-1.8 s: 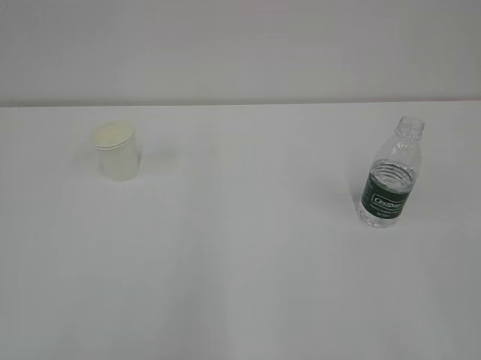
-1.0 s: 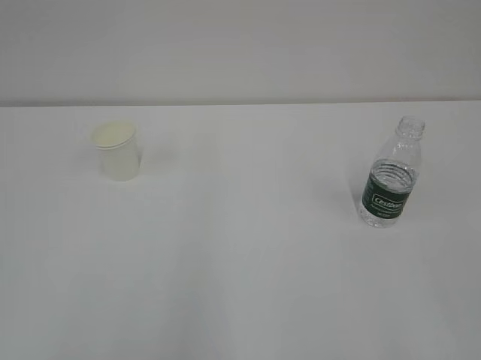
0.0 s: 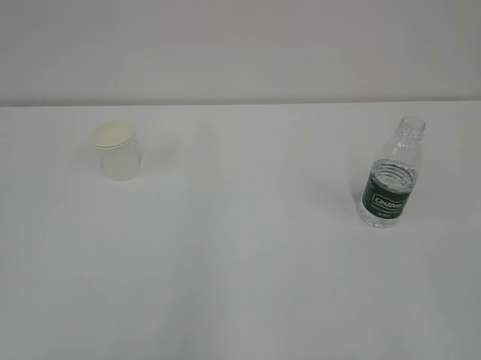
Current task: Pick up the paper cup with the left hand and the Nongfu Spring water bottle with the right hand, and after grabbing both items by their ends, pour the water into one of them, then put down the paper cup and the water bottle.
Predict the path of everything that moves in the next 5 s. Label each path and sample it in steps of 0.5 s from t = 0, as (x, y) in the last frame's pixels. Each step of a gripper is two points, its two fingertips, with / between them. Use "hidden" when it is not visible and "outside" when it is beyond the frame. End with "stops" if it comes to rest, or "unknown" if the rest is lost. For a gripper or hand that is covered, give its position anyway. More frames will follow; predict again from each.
robot's left gripper: outside outside outside outside outside outside outside outside outside outside/(30, 185) (14, 215)/(44, 219)
robot's right gripper: outside outside outside outside outside outside outside outside (478, 150)/outside (471, 162)/outside (428, 207)/(477, 198)

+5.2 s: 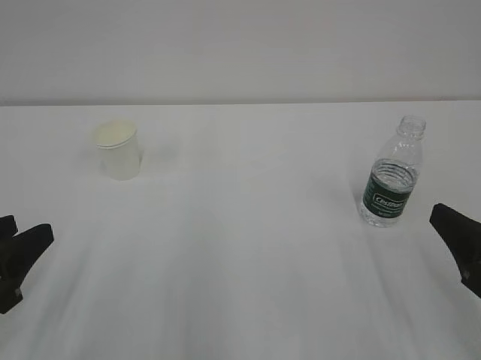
robot's left gripper: (11, 212)/(40, 217) (13, 208)/(43, 214) (8, 216)/(51, 223) (15, 231)/(58, 237) (26, 213)/(69, 222) (24, 216)/(67, 225) (27, 188)/(70, 197) stops
robot's right gripper: (429, 204)/(479, 195) (435, 205)/outside (415, 232)/(461, 227) (412, 241)/(457, 236) (407, 228)/(452, 220) (395, 234)/(437, 225) (386, 221)/(427, 213) (378, 218)/(417, 210) (371, 214)/(408, 207) (364, 210)/(400, 203) (362, 202)/(397, 196)

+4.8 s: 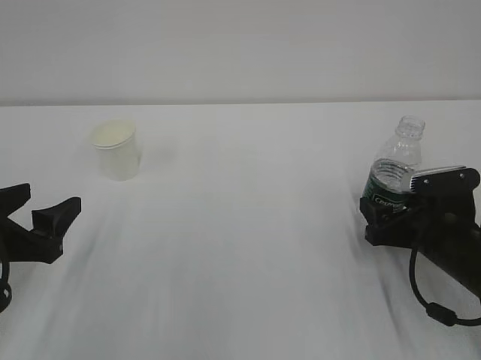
clear water bottle with green label: (392, 175) (392, 175) (392, 175) (392, 175) (392, 175) (393, 173) (389, 164) (402, 153) (412, 145) stops
robot's left gripper: (26, 185)/(69, 193) (26, 185)/(69, 194) (25, 185)/(68, 194) (24, 185)/(68, 193) (24, 185)/(68, 193) (24, 185)/(68, 193) (24, 185)/(68, 193) (24, 185)/(68, 193) (26, 179)/(70, 187) (56, 176)/(94, 182) (74, 171)/(110, 176)
robot's right gripper: (361, 208)/(396, 200) (361, 193)/(397, 187) (359, 180)/(394, 173) (357, 195)/(391, 189) (357, 195)/(391, 189) (358, 195)/(386, 190) (355, 182)/(382, 175) (363, 170)/(392, 162) (369, 168)/(399, 159) stops

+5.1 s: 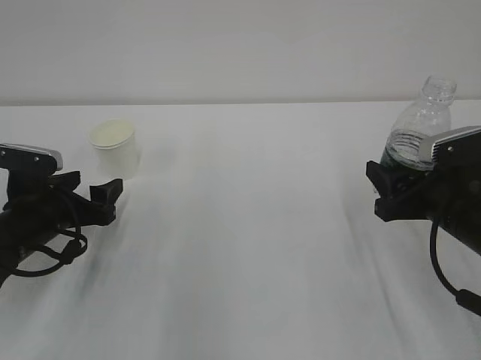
white paper cup: (116, 150) (116, 150) (121, 148) (126, 145) (126, 144) (127, 144) (127, 144) (129, 143) (117, 145) (125, 157) (157, 175)
clear water bottle with green label: (410, 146) (410, 147) (410, 147) (410, 146) (407, 148) (406, 148) (406, 148) (406, 148) (406, 148) (398, 153) (383, 164)
robot's left gripper: (78, 174)/(113, 178) (92, 165)/(125, 168) (101, 155)/(133, 157) (105, 157)/(137, 159) (109, 152)/(139, 153) (114, 148)/(144, 150) (118, 147)/(145, 148) (123, 147)/(147, 149) (111, 149)/(136, 152) (132, 160)/(154, 168) (172, 174)/(188, 190)
robot's right gripper: (368, 168)/(399, 159) (368, 169)/(399, 159) (368, 169)/(398, 159) (368, 169)/(398, 159) (366, 170)/(396, 160) (365, 171)/(395, 160) (365, 171)/(395, 160) (365, 171)/(395, 160) (365, 171)/(395, 160) (357, 175)/(386, 162) (342, 188)/(368, 174)

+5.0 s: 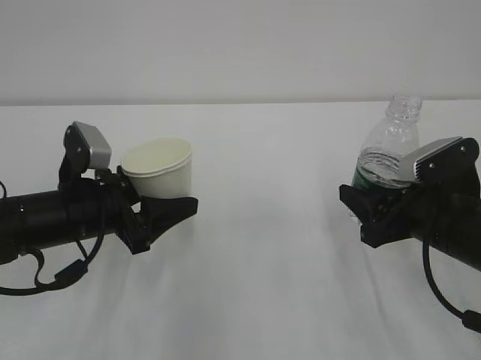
white paper cup: (159, 176) (195, 196) (230, 216) (245, 210) (250, 204) (254, 198) (262, 202) (269, 207) (272, 215) (280, 203) (284, 212)
clear water bottle with green label: (382, 165) (372, 168) (362, 171) (355, 161) (350, 146) (344, 130) (341, 129) (338, 134) (337, 135) (337, 133) (338, 130)
robot's left gripper: (176, 176)/(193, 193) (219, 197)/(234, 220) (250, 214)/(265, 243) (262, 191)/(279, 219) (266, 185)/(283, 213) (268, 190)/(284, 218) (269, 191)/(285, 220) (282, 200)/(298, 230) (282, 216)/(298, 246) (292, 193)/(308, 222) (296, 204)/(310, 235)
robot's right gripper: (341, 190)/(367, 176) (334, 197)/(358, 182) (323, 203)/(345, 184) (317, 188)/(338, 169) (314, 161)/(334, 138) (312, 160)/(329, 133) (319, 160)/(333, 129) (322, 163)/(333, 131) (324, 158)/(335, 124) (327, 153)/(336, 119) (328, 144)/(336, 109)

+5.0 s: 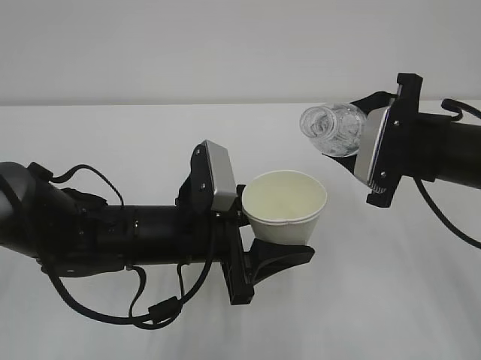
white paper cup: (284, 211) (286, 219) (287, 221) (288, 224) (288, 227) (289, 226) (288, 224) stops
clear water bottle with green label: (337, 130) (338, 132) (338, 133) (338, 135) (338, 134) (337, 129) (337, 122) (336, 116) stops
robot's left gripper: (296, 203)/(310, 234) (301, 211)/(314, 244) (302, 212)/(315, 246) (303, 215)/(315, 249) (305, 218)/(316, 253) (306, 217)/(317, 253) (304, 214)/(316, 248) stops
robot's right gripper: (328, 145)/(336, 109) (329, 142)/(335, 107) (326, 137)/(331, 101) (326, 134)/(329, 99) (326, 130)/(328, 95) (325, 124)/(327, 88) (324, 112)/(327, 77) (324, 111)/(326, 75) (324, 110)/(326, 75) stops

